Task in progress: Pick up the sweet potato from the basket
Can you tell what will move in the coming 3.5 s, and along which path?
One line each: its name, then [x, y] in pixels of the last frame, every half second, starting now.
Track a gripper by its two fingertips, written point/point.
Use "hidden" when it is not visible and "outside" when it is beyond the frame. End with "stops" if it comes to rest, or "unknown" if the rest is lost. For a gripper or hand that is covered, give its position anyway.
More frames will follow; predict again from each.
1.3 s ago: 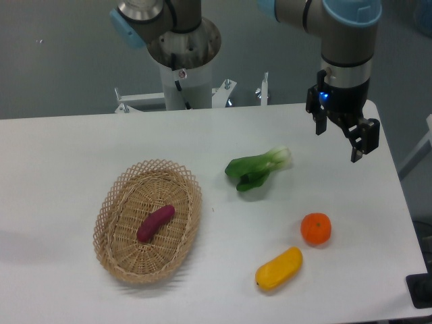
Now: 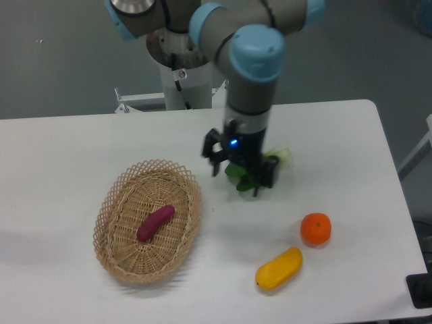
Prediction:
purple sweet potato: [155, 223] [155, 223] [155, 223] [155, 223] [161, 227] [171, 234] [220, 233] [287, 208]
gripper: [253, 193]/[215, 176] [193, 218]/[160, 200] [171, 228]/[143, 208] [170, 234]/[143, 213] [161, 231]/[155, 226] [165, 235]/[160, 232] [219, 238]/[213, 235] [291, 207]/[285, 204]

